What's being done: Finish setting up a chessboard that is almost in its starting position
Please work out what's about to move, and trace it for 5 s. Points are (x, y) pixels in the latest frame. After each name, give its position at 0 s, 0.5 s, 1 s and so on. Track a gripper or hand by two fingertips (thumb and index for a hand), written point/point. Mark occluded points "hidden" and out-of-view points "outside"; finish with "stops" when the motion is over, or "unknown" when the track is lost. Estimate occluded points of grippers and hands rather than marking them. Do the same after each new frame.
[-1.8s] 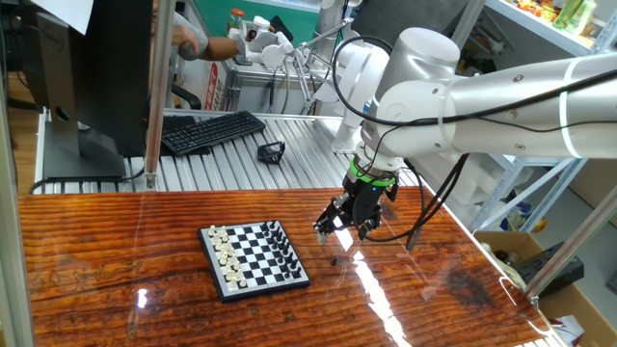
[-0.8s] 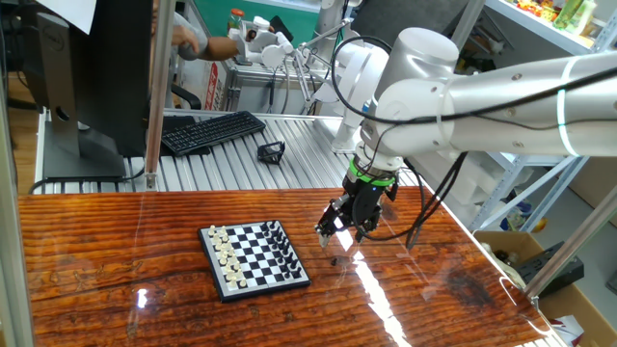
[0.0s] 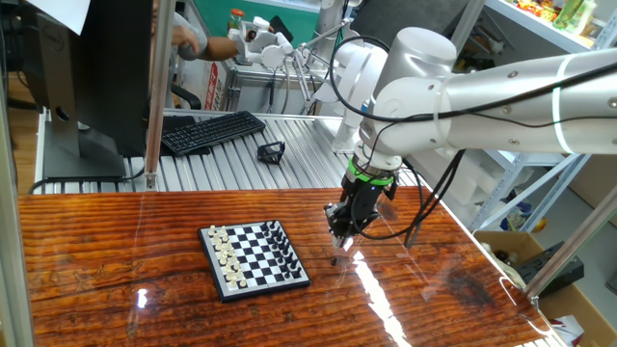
hand on the left: (190, 46)/(197, 52) (190, 47)/(197, 53) (191, 47)/(198, 54) (193, 48)/(200, 55) (194, 49)/(200, 57) (194, 51)/(201, 59) (195, 53)/(201, 62) (196, 55)/(201, 64) (197, 57)/(202, 66) (197, 78)/(197, 88) (195, 100)/(189, 108)
hand on the right: (252, 35)/(271, 30) (252, 37)/(271, 33) (252, 40)/(271, 37) (253, 44)/(273, 40) (253, 46)/(273, 42) (255, 47)/(274, 43) (256, 48)/(275, 44) (258, 50)/(276, 46) stops

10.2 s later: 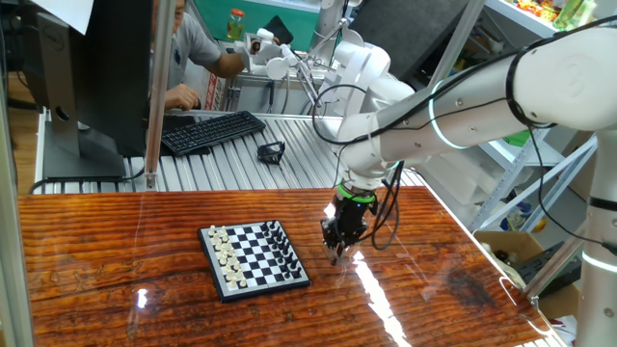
black chess pawn: (334, 261) (334, 261) (334, 261) (334, 261) (334, 261) (334, 261) (334, 262) (335, 260) (333, 257) (327, 255) (314, 244)
hand on the right: (255, 46)/(276, 40) (255, 47)/(276, 41) (256, 49)/(276, 43) (256, 49)/(277, 44) (256, 50)/(277, 44) (256, 50)/(277, 44) (256, 50)/(277, 44) (256, 47)/(275, 41) (253, 42)/(273, 37) (248, 38)/(269, 33) (240, 29)/(260, 24)
gripper: (329, 257)/(336, 256) (330, 258)/(336, 257) (331, 259)/(338, 258) (331, 260)/(337, 259) (331, 261)/(337, 260) (333, 260)/(335, 260) (333, 260)/(335, 260) (333, 258)/(335, 258) (330, 256)/(332, 256) (322, 253)/(324, 253) (310, 243)/(312, 243)

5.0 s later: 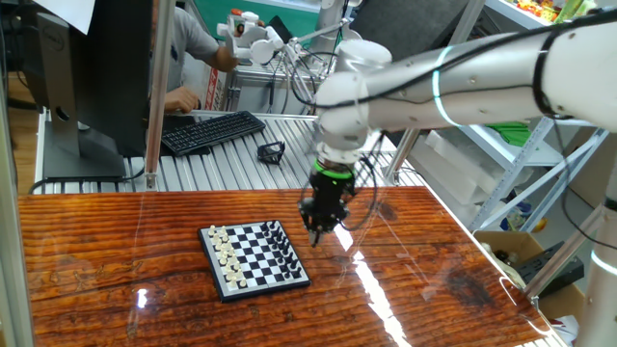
black chess pawn: (314, 244) (301, 242) (292, 240) (287, 239) (282, 239) (281, 240) (279, 242) stops
hand on the right: (240, 29)/(260, 24) (233, 27)/(254, 23) (229, 26)/(250, 22) (227, 26)/(249, 22) (226, 27)/(247, 23) (226, 27)/(247, 23) (224, 29)/(246, 25) stops
gripper: (311, 243)/(313, 243) (298, 242)/(300, 242) (289, 239)/(291, 239) (284, 236)/(286, 236) (282, 236)/(284, 237) (280, 238)/(282, 238) (278, 239)/(280, 240) (276, 242)/(278, 242) stops

